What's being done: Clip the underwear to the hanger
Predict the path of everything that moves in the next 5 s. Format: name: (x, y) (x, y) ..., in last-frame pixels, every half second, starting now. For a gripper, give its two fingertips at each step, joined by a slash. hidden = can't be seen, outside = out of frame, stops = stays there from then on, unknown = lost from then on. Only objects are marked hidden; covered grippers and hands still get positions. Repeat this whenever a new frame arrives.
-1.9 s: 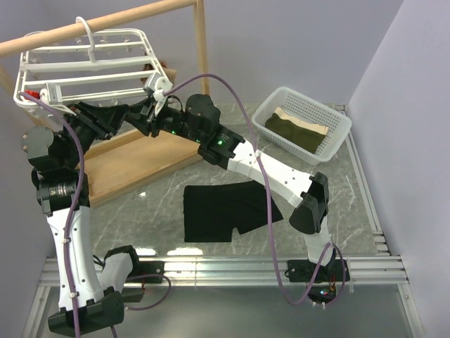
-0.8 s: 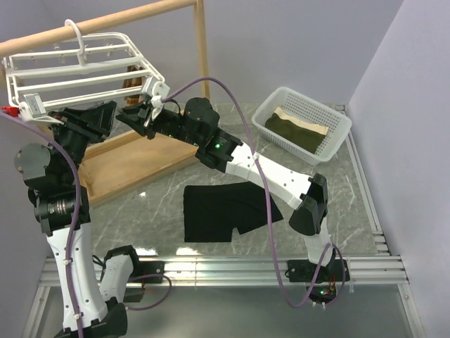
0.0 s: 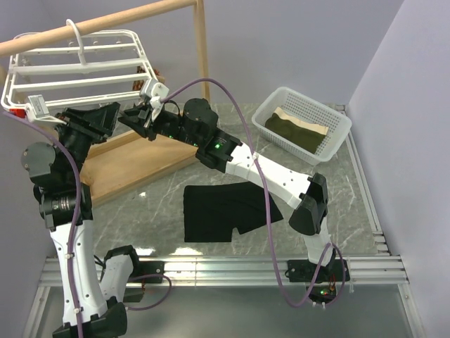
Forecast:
black underwear: (226, 210) (226, 210) (226, 210) (226, 210) (226, 210) (226, 210) (226, 210) (220, 205) (211, 196) (186, 180) (169, 167)
robot's right gripper: (118, 118)/(120, 114) (118, 126)/(125, 113) (168, 171)/(172, 159) (198, 187)/(203, 178) (205, 197)/(210, 187) (201, 196)/(208, 180) (196, 199)/(201, 183) (197, 197)/(197, 197) (196, 176)/(196, 176) (172, 151)/(172, 151) (155, 135)/(155, 135)

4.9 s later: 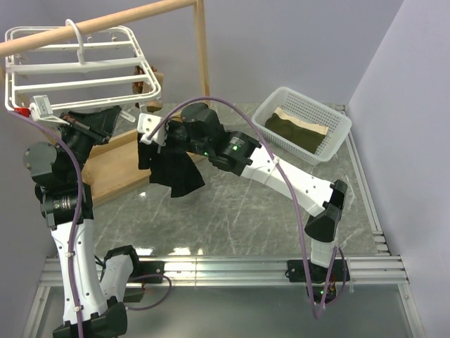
black underwear: (169, 167) (169, 170) (170, 164) (169, 166) (171, 161) (169, 160) (168, 157) (169, 159) (164, 153) stops
patterned brown and orange underwear: (148, 88) (145, 84) (143, 82) (144, 82) (144, 79) (141, 79) (141, 79) (142, 79) (142, 80) (144, 82) (143, 85)
robot's right gripper: (157, 133)/(157, 133) (154, 135)/(154, 135) (152, 127)/(152, 127) (153, 138)/(153, 138) (150, 132)/(150, 132) (151, 127)/(151, 127) (149, 123)/(149, 123) (148, 126)/(148, 126) (146, 118)/(146, 118) (141, 115)/(141, 115) (139, 113)/(139, 113)

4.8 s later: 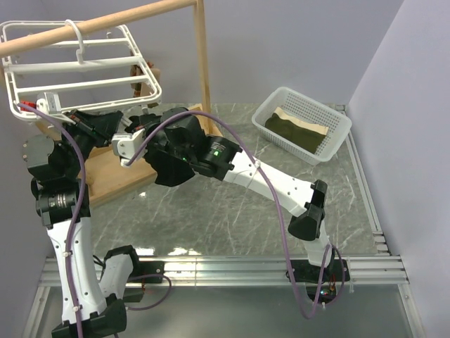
black underwear: (162, 154) (162, 151) (160, 151) (160, 152) (159, 154) (150, 167) (141, 163) (139, 161) (144, 163) stops
white clip hanger: (78, 68) (78, 68) (78, 68) (79, 69) (80, 70) (79, 64) (81, 60) (81, 56) stops
patterned brown and orange underwear: (146, 83) (145, 85) (143, 84) (146, 87) (149, 89) (145, 78) (149, 71) (148, 67) (142, 66) (146, 66) (145, 71)
robot's left gripper: (117, 112)/(120, 112) (117, 112)/(119, 112) (117, 113)/(119, 112) (113, 114)/(119, 112) (109, 114)/(121, 110) (94, 112)/(110, 106) (95, 115)/(105, 108) (99, 112)/(102, 109) (100, 112)/(103, 110) stops
robot's right gripper: (140, 118)/(140, 118) (138, 112)/(138, 112) (138, 112)/(138, 112) (138, 112)/(138, 112) (136, 115)/(136, 115) (131, 140)/(131, 140) (130, 157)/(130, 138) (166, 123)/(177, 100) (163, 76)/(175, 69) (153, 80)/(163, 80) (151, 76)/(158, 77)

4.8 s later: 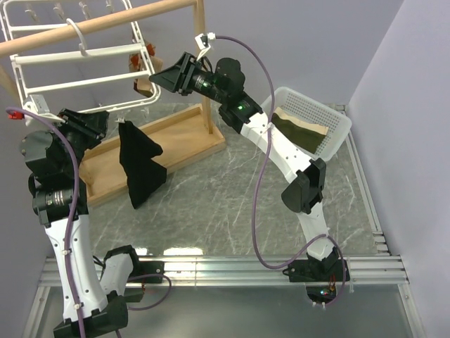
black underwear: (141, 164) (142, 164) (141, 165) (140, 166) (139, 166) (154, 159) (156, 158) (137, 168) (131, 166) (118, 162) (113, 166)
white clip hanger: (81, 56) (80, 57) (76, 58) (76, 57) (81, 57) (94, 55) (98, 56) (95, 57) (100, 51) (97, 51) (103, 53)
patterned brown and orange underwear: (146, 69) (144, 73) (143, 70) (142, 71) (139, 66) (154, 63) (151, 63) (162, 64) (171, 75) (176, 97) (179, 84)
robot's left gripper: (100, 115)/(105, 111) (99, 116)/(105, 112) (99, 116)/(104, 112) (97, 115)/(103, 111) (96, 103)/(99, 100) (94, 89)/(96, 88) (95, 83)/(101, 80) (112, 131)/(116, 129) (94, 107)/(97, 103) (91, 97)/(94, 93) (94, 99)/(99, 95)
robot's right gripper: (150, 77)/(157, 79) (152, 75)/(160, 78) (148, 83)/(154, 85) (147, 88)/(148, 89) (152, 85)/(154, 87) (167, 71)/(169, 73) (168, 75)/(169, 77) (158, 87)/(159, 89) (149, 102)/(150, 104) (164, 106)/(168, 104) (170, 133)/(177, 121)

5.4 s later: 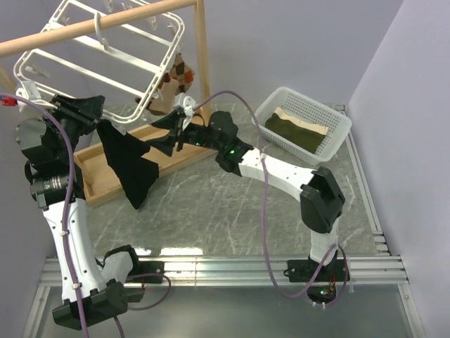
black underwear: (131, 162) (116, 164) (120, 165) (125, 165) (129, 167) (116, 165) (121, 168) (118, 167) (121, 165) (124, 166) (121, 163)
patterned brown and orange underwear: (169, 87) (177, 84) (179, 84) (182, 84) (181, 84) (187, 87) (183, 87) (185, 88) (183, 88) stops
robot's left gripper: (96, 100)/(101, 96) (97, 101)/(102, 97) (99, 101)/(104, 96) (113, 108)/(117, 106) (131, 134)/(134, 134) (133, 129)/(136, 128) (132, 125)/(134, 124) (138, 120)/(138, 120) (138, 119)/(139, 119) stops
robot's right gripper: (146, 140)/(152, 124) (134, 133)/(140, 116) (138, 122)/(142, 113) (142, 122)/(143, 119) (145, 123)/(146, 119) (141, 123)/(142, 120) (140, 129)/(141, 125) (140, 126)/(140, 123) (141, 126)/(142, 122) (140, 126)/(141, 123) (142, 138)/(144, 130)

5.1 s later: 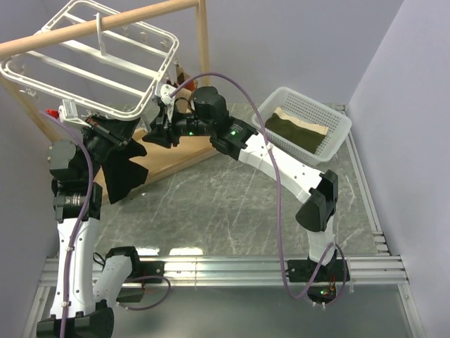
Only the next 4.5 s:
robot's left gripper: (137, 116)/(137, 116) (136, 115)/(136, 115) (136, 115)/(136, 115) (132, 122)/(138, 120) (135, 129)/(144, 127) (138, 120)/(146, 117) (141, 112)/(145, 111) stops
robot's right gripper: (142, 140)/(144, 133) (138, 144)/(142, 132) (139, 131)/(140, 128) (139, 132)/(140, 128) (137, 132)/(139, 128) (140, 133)/(142, 130) (140, 133)/(141, 129) (139, 133)/(141, 129) (143, 142)/(147, 131) (139, 130)/(141, 122)

